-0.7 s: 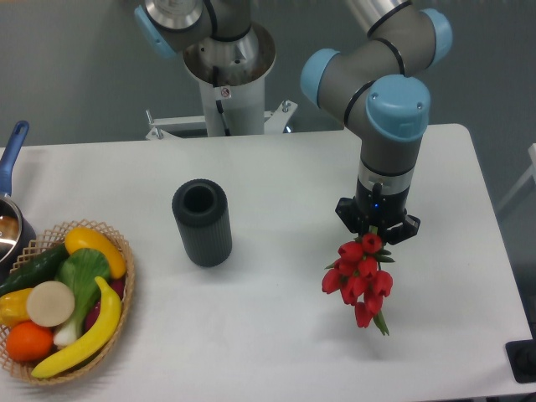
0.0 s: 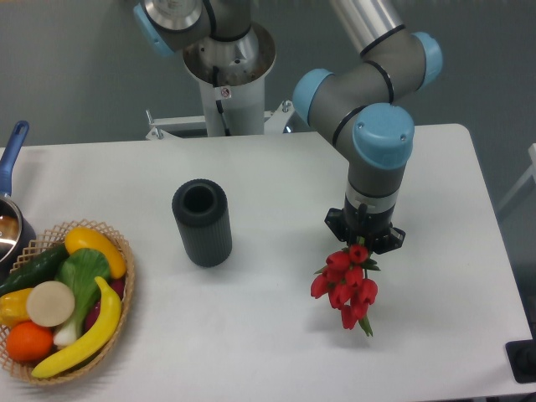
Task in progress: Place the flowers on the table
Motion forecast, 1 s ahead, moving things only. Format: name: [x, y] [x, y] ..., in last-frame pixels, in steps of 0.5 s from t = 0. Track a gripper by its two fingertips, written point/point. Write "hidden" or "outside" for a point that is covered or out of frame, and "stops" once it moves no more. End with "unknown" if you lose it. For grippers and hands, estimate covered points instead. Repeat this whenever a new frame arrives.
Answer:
red tulip bouquet: [347, 282] [335, 286] [300, 279]
black robot gripper: [353, 249]/[367, 253] [343, 255]/[363, 261] [322, 250]/[372, 269]

